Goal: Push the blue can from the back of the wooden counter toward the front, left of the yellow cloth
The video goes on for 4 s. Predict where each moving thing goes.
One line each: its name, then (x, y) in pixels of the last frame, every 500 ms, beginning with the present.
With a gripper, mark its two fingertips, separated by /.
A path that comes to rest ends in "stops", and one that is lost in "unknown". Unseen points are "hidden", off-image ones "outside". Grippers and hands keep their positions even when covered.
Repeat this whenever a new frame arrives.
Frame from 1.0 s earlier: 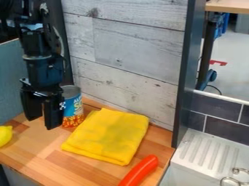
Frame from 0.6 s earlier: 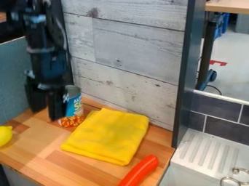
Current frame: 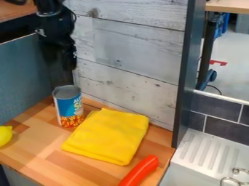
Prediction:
blue soup can: (69, 106) (69, 106) (69, 106) (68, 107) (68, 107) (56, 117) (36, 126) (32, 131) (29, 135)
black robot gripper: (52, 64)/(69, 70) (62, 68)/(78, 75) (70, 76)/(87, 82) (70, 83)/(87, 90) (69, 91)/(86, 97) (57, 97)/(74, 103) (35, 104)/(53, 112) (37, 103)/(54, 110) (38, 102)/(56, 108)

